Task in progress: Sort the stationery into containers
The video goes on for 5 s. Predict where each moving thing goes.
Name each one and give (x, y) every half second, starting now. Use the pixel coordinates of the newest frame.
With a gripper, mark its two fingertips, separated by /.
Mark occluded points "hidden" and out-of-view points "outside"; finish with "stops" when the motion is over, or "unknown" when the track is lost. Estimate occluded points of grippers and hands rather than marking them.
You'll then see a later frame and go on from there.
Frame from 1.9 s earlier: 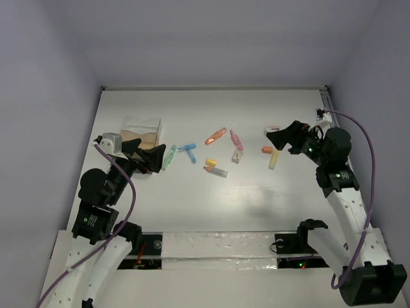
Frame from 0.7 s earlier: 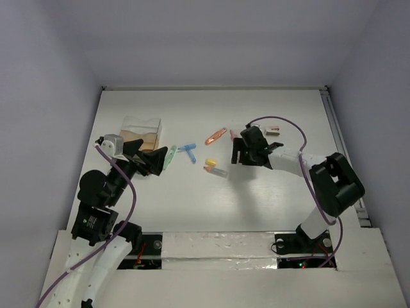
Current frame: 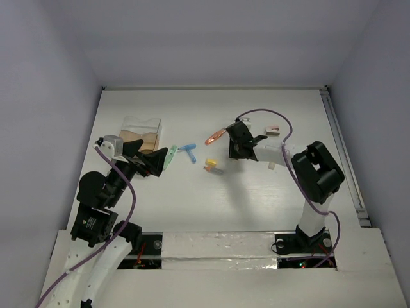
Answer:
small white eraser: (237, 156) (224, 144) hidden hidden hidden hidden hidden hidden hidden hidden hidden
robot's right gripper: (233, 153)/(239, 153) (221, 141)/(226, 141) (153, 123)/(157, 122) (129, 145)/(133, 143) (128, 152)/(137, 148) (181, 122)/(190, 121) (257, 121)/(275, 128) (260, 128)/(277, 135) (264, 125)/(273, 129) (258, 124)/(264, 125) (148, 142)/(153, 139)

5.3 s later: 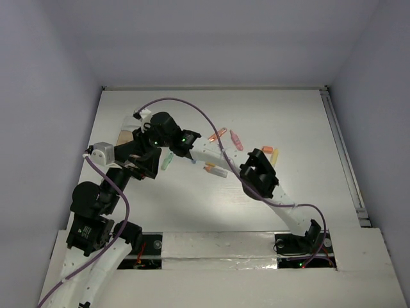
green correction tape pen: (169, 157) (169, 157) (169, 157) (169, 157) (169, 157) (169, 157) (170, 157) (171, 156) (172, 156) (178, 154) (181, 133)
robot's left gripper: (136, 140)/(161, 147) (136, 141)/(161, 147) (136, 141)/(161, 147) (136, 140)/(161, 147) (136, 140)/(161, 147) (136, 141)/(161, 147) (136, 141)/(161, 147) (136, 141)/(161, 147) (137, 141)/(161, 147) (142, 146)/(158, 147) (173, 155)/(178, 155)
robot's right gripper: (131, 150)/(135, 146) (135, 153)/(140, 149) (134, 159)/(142, 151) (138, 152)/(147, 144) (169, 145)/(176, 142) (165, 155)/(179, 151) (164, 155)/(176, 150) (168, 158)/(176, 154) (170, 158)/(175, 156) (172, 148)/(177, 146) (178, 126)/(183, 125)

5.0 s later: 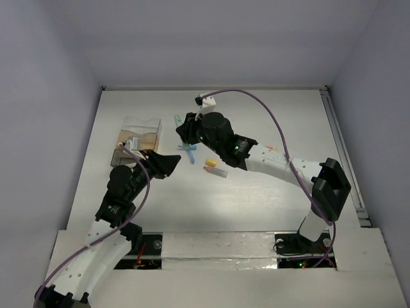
green correction tape pen: (181, 132) (179, 133) (177, 135) (180, 136) (185, 141) (190, 147) (190, 148) (192, 147) (194, 145) (195, 142) (193, 138)
robot's left gripper: (173, 155)/(179, 155) (178, 150)/(183, 150) (181, 148)/(184, 148) (183, 149)/(184, 149) (185, 155)/(186, 156) (190, 162)/(191, 163) (189, 162)/(190, 163) (189, 163)/(191, 163) (188, 161)/(190, 161) (181, 156)/(188, 157) (185, 156)/(192, 157)
robot's right gripper: (178, 127)/(183, 126) (175, 128)/(180, 127) (173, 131)/(178, 130) (177, 133)/(181, 132) (179, 137)/(194, 132) (177, 138)/(190, 134) (180, 139)/(192, 136) (184, 140)/(189, 139) (184, 141)/(189, 141) (191, 130)/(195, 130) (188, 127)/(193, 127)

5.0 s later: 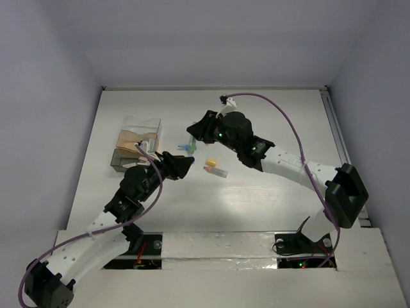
green correction tape pen: (193, 138) (191, 138) (190, 137) (188, 138) (185, 139) (185, 137) (186, 139) (185, 139) (181, 135) (172, 131) (144, 123)
robot's left gripper: (184, 156)/(192, 157) (188, 153)/(193, 153) (188, 150)/(190, 150) (184, 148)/(186, 148) (182, 148)/(184, 148) (182, 144)/(185, 144) (184, 147)/(187, 147) (184, 147)/(186, 148) (178, 143)/(180, 143) (174, 139)/(177, 139) (145, 128)/(146, 126)
robot's right gripper: (189, 127)/(193, 127) (187, 127)/(191, 127) (186, 126)/(190, 127) (182, 130)/(186, 131) (181, 133)/(185, 133) (181, 130)/(185, 131) (184, 136)/(188, 136) (181, 139)/(187, 139) (182, 136)/(198, 137) (208, 132)/(222, 132) (219, 157)/(235, 157)

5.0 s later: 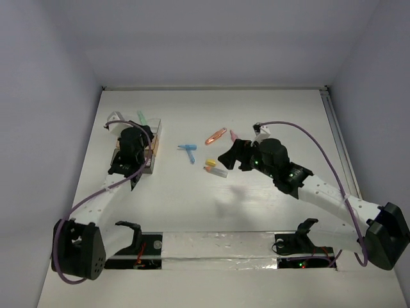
green correction tape pen: (144, 123) (138, 114) hidden hidden hidden hidden (143, 130) stops
robot's left gripper: (145, 128)/(146, 126) (141, 116)/(143, 114) (143, 126)/(144, 123) (141, 130)/(142, 128) (136, 133)/(139, 124) (149, 113)/(155, 106) (178, 150)/(186, 148) (186, 164)/(193, 165) (188, 167)/(194, 169) stops
robot's right gripper: (218, 157)/(235, 157) (218, 162)/(234, 161) (219, 162)/(235, 160) (220, 162)/(235, 161) (219, 164)/(235, 162) (223, 164)/(233, 163) (228, 144)/(231, 144) (232, 135)/(246, 133) (231, 133)/(242, 131) (238, 145)/(248, 143) (236, 149)/(245, 147)

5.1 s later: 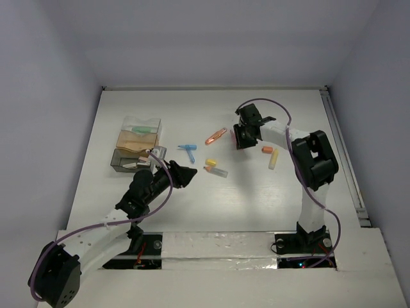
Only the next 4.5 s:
pink correction tape pen: (236, 141) (232, 138) (220, 141) (209, 152) (206, 156) (207, 162) (206, 164) (203, 158) (201, 154) (203, 159)
robot's left gripper: (190, 167)/(195, 169) (191, 168)/(197, 169) (197, 158)/(200, 159) (197, 152)/(199, 152) (198, 148)/(199, 148) (200, 149)/(201, 148) (203, 150)/(205, 150) (184, 145)/(191, 146) (183, 156)/(192, 161) (188, 157)/(197, 165)
robot's right gripper: (237, 148)/(243, 147) (237, 149)/(241, 149) (222, 159)/(224, 158) (216, 165)/(218, 164) (213, 169)/(215, 167) (212, 172)/(214, 171) (212, 175)/(214, 173) (210, 165)/(213, 164) (211, 166)/(213, 165) (214, 173)/(216, 173)

